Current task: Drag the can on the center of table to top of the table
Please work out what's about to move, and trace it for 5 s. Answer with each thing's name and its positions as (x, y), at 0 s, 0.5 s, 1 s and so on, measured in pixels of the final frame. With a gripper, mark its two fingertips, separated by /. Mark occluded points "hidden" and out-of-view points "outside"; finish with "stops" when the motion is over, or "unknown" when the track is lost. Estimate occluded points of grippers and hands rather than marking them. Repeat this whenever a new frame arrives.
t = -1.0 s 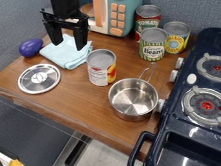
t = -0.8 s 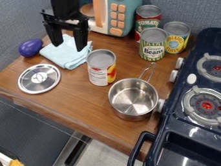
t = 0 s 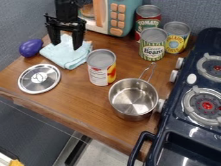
peach can with white nutrition label: (102, 68) (102, 68) (102, 68) (102, 68) (102, 68) (102, 68) (103, 67) (105, 67) (105, 66) (106, 63) (106, 60)
black robot gripper: (57, 44)/(76, 49) (63, 47)/(81, 56) (66, 46)/(83, 53) (59, 46)/(77, 53) (59, 47)/(77, 54) (52, 49)/(71, 56) (57, 59)/(76, 67) (80, 73)/(97, 85) (81, 73)/(98, 84) (82, 73)/(99, 82) (82, 72)/(100, 81)

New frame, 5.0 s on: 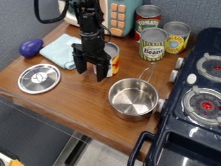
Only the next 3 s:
peach can with white nutrition label: (106, 60) (107, 55) (107, 51) (107, 48) (107, 46) stops
black robot gripper: (82, 72)/(100, 81) (85, 63)/(102, 71) (87, 54)/(105, 62) (88, 55)/(105, 62) (88, 55)/(105, 62) (74, 58)/(92, 65) (66, 52)/(86, 62)

